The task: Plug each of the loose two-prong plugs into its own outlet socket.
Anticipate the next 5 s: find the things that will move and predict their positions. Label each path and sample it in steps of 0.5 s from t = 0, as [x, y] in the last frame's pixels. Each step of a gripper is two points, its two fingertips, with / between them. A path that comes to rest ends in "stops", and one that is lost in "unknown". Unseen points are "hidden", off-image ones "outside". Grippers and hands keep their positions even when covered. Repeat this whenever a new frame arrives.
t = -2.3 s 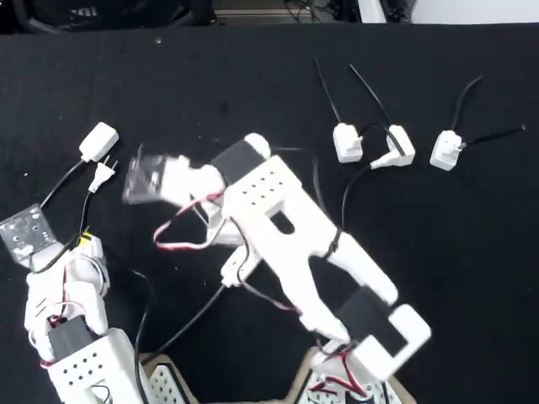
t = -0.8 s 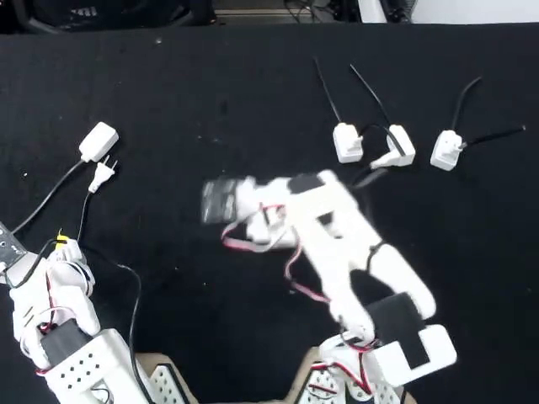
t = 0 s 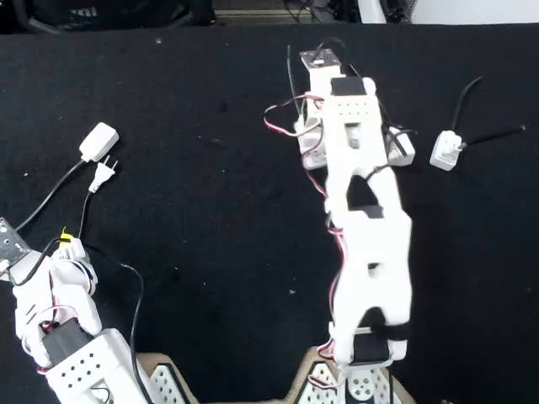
white socket with inserted plug: [313, 151] [316, 138] stops
left gripper: [65, 232]/[57, 237] [65, 232]/[57, 237] [65, 232]/[58, 237] [65, 232]/[57, 237] [68, 230]/[60, 235] [74, 228]/[66, 233] [61, 201]/[48, 211] [51, 168]/[31, 176] [66, 155]/[40, 152] [88, 140]/[59, 132] [96, 135]/[65, 127]
right gripper: [311, 145]/[324, 143] [308, 131]/[327, 130] [316, 101]/[342, 99] [348, 52]/[378, 48] [289, 100]/[315, 90] [242, 179]/[260, 168] [232, 224]/[244, 214] [226, 231]/[236, 222] stops

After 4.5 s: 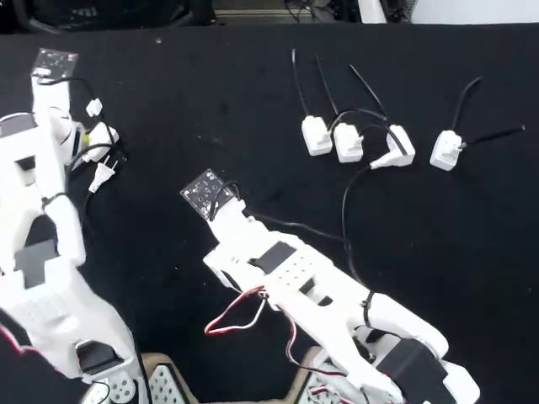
white outlet socket with black cord: [99, 142] [99, 142] [100, 143] [102, 143] [97, 137] [87, 125] [121, 190] [151, 241] [147, 247] [136, 242] [148, 245]
left gripper: [89, 138]/[61, 130] [96, 135]/[65, 126] [115, 134]/[83, 125] [116, 136]/[91, 129] [111, 132]/[88, 125] [101, 118]/[79, 113] [141, 174]/[118, 170] [172, 225]/[148, 220] [158, 228]/[128, 223] [133, 221]/[97, 215] [143, 223]/[105, 215]
right gripper: [226, 231]/[236, 222] [226, 231]/[236, 222] [226, 231]/[236, 222] [226, 231]/[236, 222] [226, 231]/[236, 222] [226, 231]/[236, 222] [259, 207]/[272, 200] [283, 194]/[295, 190] stops

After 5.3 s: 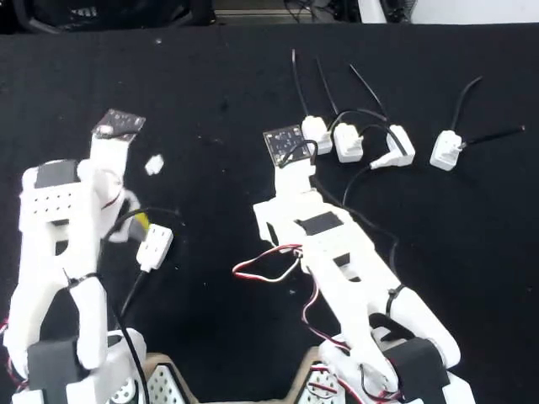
white outlet socket with black cord: [155, 247] [154, 246] [147, 239] [175, 260] [188, 258] [187, 257] stops
left gripper: [148, 225]/[109, 215] [162, 273]/[128, 254] [156, 251]/[134, 240] [177, 275]/[167, 253] [182, 274]/[170, 251] [155, 283]/[138, 253] [147, 276]/[128, 249] [137, 251]/[112, 230] [126, 212]/[94, 198] [119, 170]/[87, 163] [114, 162]/[84, 157]

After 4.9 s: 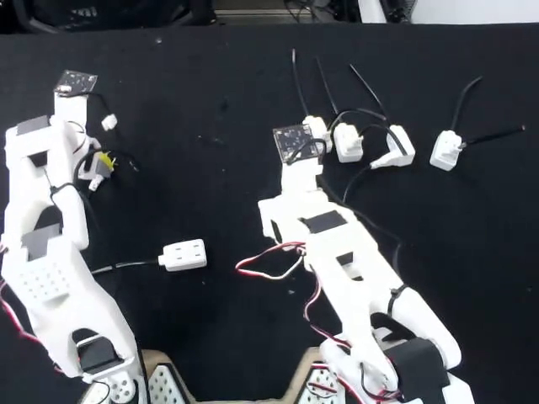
white two-prong plug with black cord: [100, 174] [98, 169] [93, 164] [99, 165] [129, 186] [190, 212] [228, 223] [223, 224] hidden hidden hidden
left gripper: [114, 163]/[83, 157] [113, 157]/[86, 154] [102, 155]/[89, 152] [110, 152]/[97, 151] [144, 171]/[128, 170] [194, 192]/[173, 187] [198, 195]/[165, 187] [151, 196]/[119, 204] [139, 194]/[105, 210] stops
right gripper: [293, 193]/[306, 189] [292, 193]/[305, 189] [292, 193]/[305, 189] [292, 193]/[305, 189] [292, 193]/[305, 189] [293, 193]/[306, 189] [288, 195]/[304, 192] [257, 209]/[281, 206] [217, 227]/[238, 215] [238, 222]/[251, 210] [259, 217]/[264, 205]

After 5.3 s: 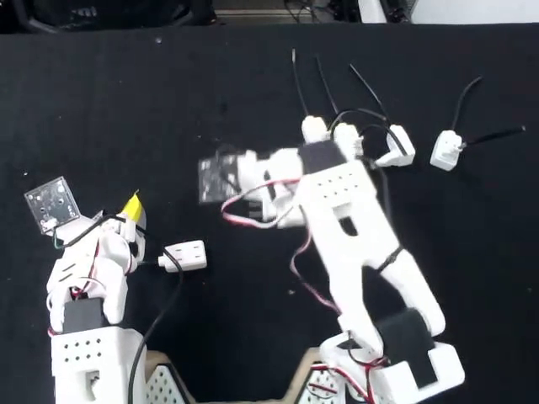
white two-prong plug with black cord: hidden [252, 247] [243, 253] [240, 255] [241, 251] [273, 226] [295, 212] [268, 235] [226, 242] [211, 237] [201, 246]
left gripper: [137, 193]/[103, 211] [137, 193]/[103, 211] [137, 193]/[103, 211] [137, 193]/[103, 211] [137, 193]/[103, 211] [137, 193]/[103, 211] [137, 193]/[103, 211] [137, 193]/[102, 211] [141, 193]/[107, 211] [176, 202]/[140, 212] [189, 229]/[158, 216]
right gripper: [271, 214]/[271, 202] [253, 253]/[258, 241] [243, 259]/[249, 247] [239, 261]/[246, 250] [239, 258]/[247, 246] [271, 233]/[279, 223] [293, 219]/[301, 208] [265, 241]/[272, 229] [224, 249]/[232, 238] [209, 244]/[217, 233] [200, 252]/[208, 241]

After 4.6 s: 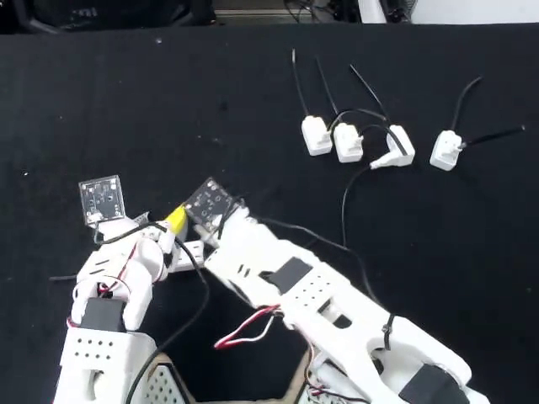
white outlet socket with black cord: [184, 256] [184, 256] [184, 256] [184, 256] [184, 256] [184, 256] [184, 256] [188, 257] [195, 257] [201, 256] [203, 256]
white two-prong plug with black cord: [209, 237] [200, 248] hidden hidden hidden [215, 253] [217, 257] [217, 257] [225, 254] [231, 252] [234, 249]
left gripper: [184, 205]/[148, 213] [190, 236]/[160, 216] [195, 223]/[160, 215] [199, 211]/[160, 214] [199, 211]/[160, 214] [160, 211]/[135, 218] [157, 221]/[142, 222] [166, 228]/[152, 226] [163, 228]/[149, 226] [164, 235]/[150, 232] [175, 252]/[161, 246]
right gripper: [207, 243]/[216, 232] [198, 254]/[206, 243] [203, 257]/[212, 246] [208, 260]/[216, 249] [208, 260]/[216, 249] [212, 260]/[221, 249] [215, 263]/[224, 252] [216, 263]/[224, 252] [223, 261]/[231, 250] [229, 258]/[238, 247] [232, 256]/[242, 244]

